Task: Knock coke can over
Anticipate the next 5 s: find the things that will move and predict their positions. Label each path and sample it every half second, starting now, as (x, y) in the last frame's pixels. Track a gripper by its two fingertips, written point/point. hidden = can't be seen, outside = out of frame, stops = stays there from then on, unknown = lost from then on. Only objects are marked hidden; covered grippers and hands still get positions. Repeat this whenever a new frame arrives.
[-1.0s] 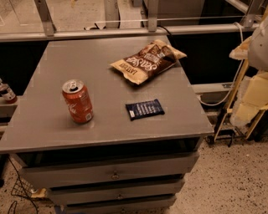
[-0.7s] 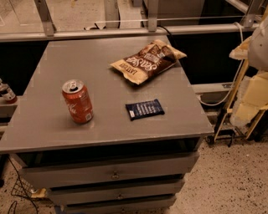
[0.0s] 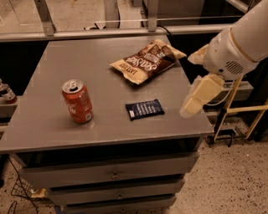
robot gripper: (184, 114)/(189, 59) (154, 108)/(162, 59) (140, 108)/(149, 61) (126, 113)/(134, 67) (100, 118)/(108, 72) (78, 121)/(86, 75) (62, 120)/(70, 81) (58, 113)/(64, 87) (59, 110)/(65, 89) stops

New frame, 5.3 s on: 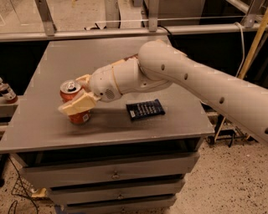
red coke can: (76, 102) (75, 82) (73, 78) (76, 74) (80, 71) (81, 71) (80, 78) (80, 85) (81, 91) (80, 95) (76, 98)
robot gripper: (61, 110)/(67, 88) (61, 92)/(66, 68) (60, 88)/(64, 63) (66, 85)/(69, 62) (73, 83)/(73, 61) (78, 85)/(77, 63) (77, 93)/(75, 70) (76, 101)/(75, 79) (77, 107)/(75, 85) (77, 112)/(75, 87) (78, 115)/(75, 84)

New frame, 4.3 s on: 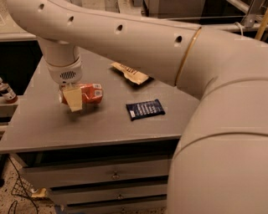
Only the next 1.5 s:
red coke can: (81, 94) (77, 97) (73, 100) (70, 102)
robot gripper: (77, 110)/(75, 88) (78, 114)/(75, 85) (79, 118)/(74, 82) (80, 120)/(74, 80)

